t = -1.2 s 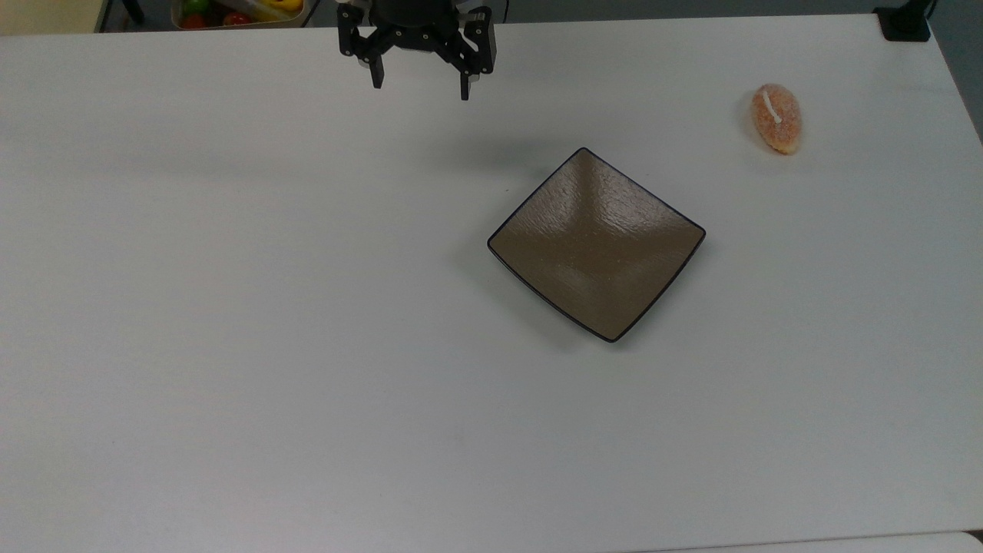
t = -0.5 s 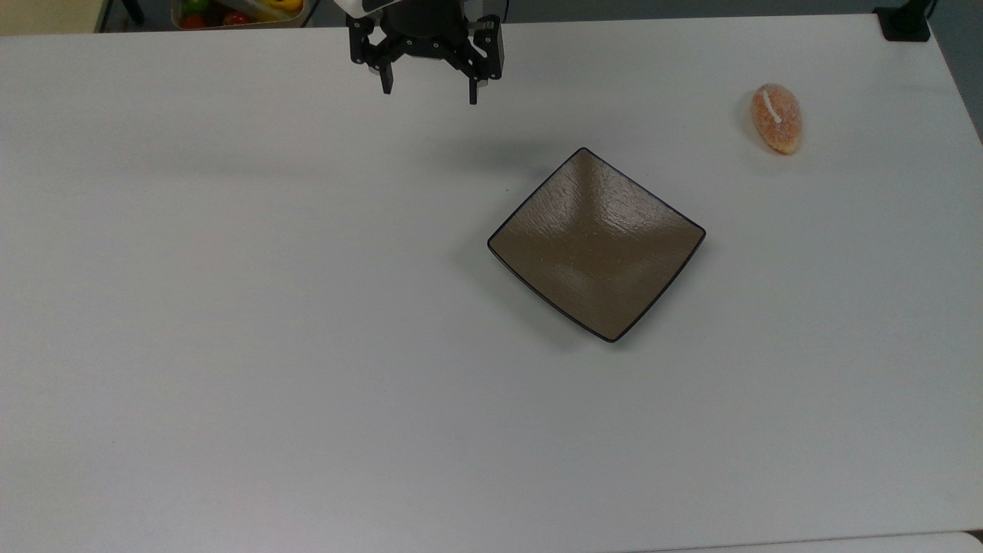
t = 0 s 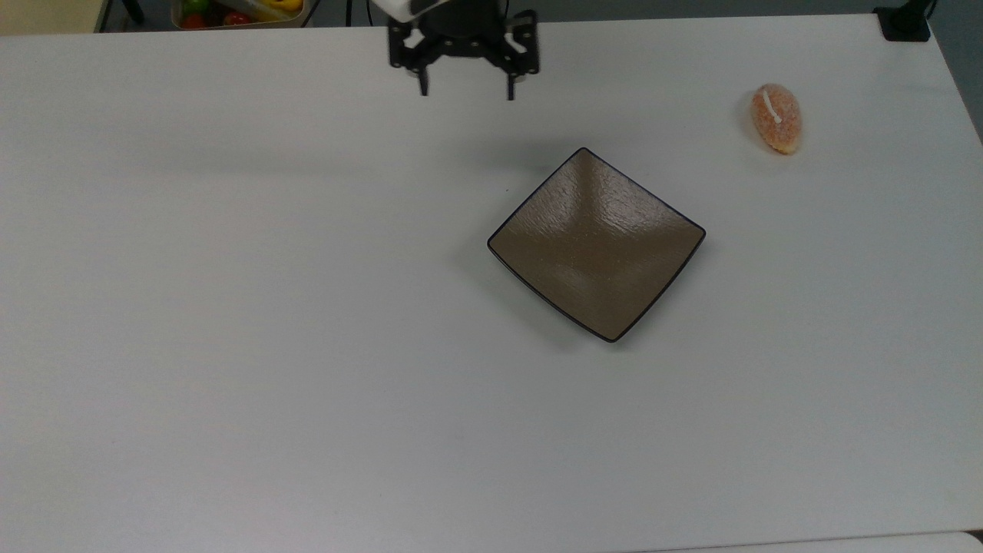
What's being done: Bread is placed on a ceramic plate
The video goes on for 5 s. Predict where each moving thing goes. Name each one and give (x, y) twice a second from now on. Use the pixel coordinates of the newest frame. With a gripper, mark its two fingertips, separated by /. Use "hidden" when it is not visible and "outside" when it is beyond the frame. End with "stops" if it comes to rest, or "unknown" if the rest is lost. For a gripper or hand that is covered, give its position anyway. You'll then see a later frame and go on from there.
oval bread roll: (777, 118) (777, 118) (777, 118) (777, 118) (772, 126) (773, 131) (755, 151) (684, 195) (616, 224) (583, 232) (592, 235)
gripper: (429, 89)/(508, 94) (588, 82)/(661, 70) (710, 83)/(776, 66) (743, 93)/(801, 76) (738, 116)/(791, 102) (757, 115)/(777, 110) (760, 123)/(782, 119) (661, 185)/(685, 185) (601, 207)/(633, 209) (579, 202)/(647, 208) (553, 188)/(620, 194)

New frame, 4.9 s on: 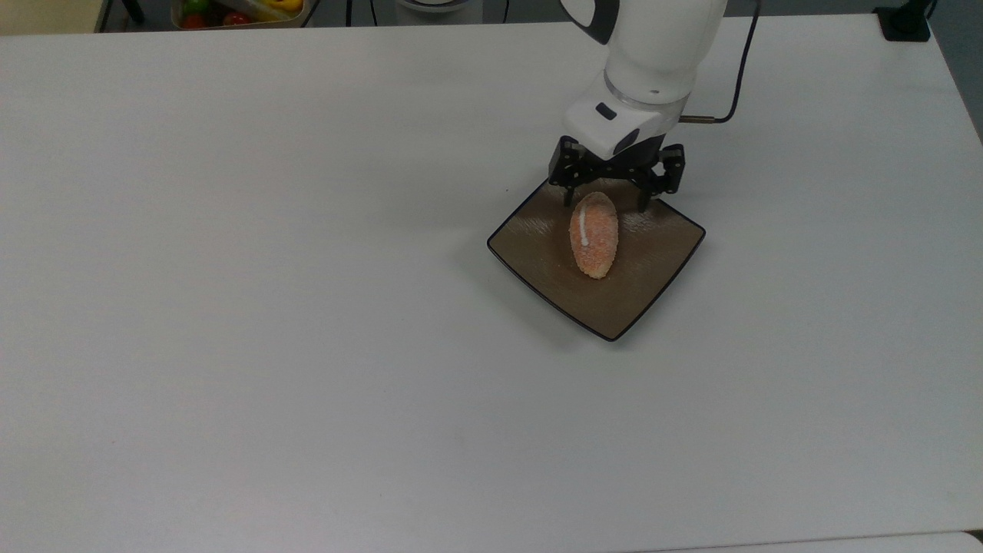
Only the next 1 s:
gripper: (572, 200)/(639, 206) (473, 144)/(545, 152) (360, 91)/(438, 104)

